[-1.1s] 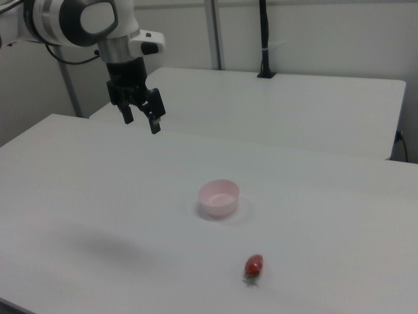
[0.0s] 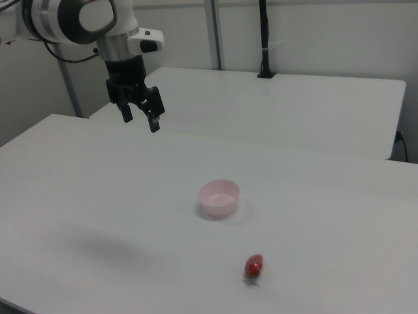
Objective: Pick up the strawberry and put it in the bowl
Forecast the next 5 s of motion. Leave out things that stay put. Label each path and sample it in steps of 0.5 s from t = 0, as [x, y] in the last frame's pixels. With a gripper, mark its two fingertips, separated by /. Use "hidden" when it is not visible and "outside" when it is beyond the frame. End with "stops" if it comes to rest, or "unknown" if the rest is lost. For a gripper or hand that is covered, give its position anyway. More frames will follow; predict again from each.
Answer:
red strawberry: [253, 268] [253, 268] [253, 268] [253, 268] [253, 266] [253, 258] [252, 249] [237, 228] [221, 206] [215, 197] [213, 196]
gripper: [155, 131]/[131, 122] [158, 130]/[132, 122] [207, 158]/[175, 154] [257, 226]/[225, 218] [271, 269]/[238, 260] [268, 274]/[247, 268] [263, 250]/[249, 246] [234, 192]/[222, 189] [225, 189]/[215, 185] [234, 183]/[210, 175] [187, 142]/[162, 134]

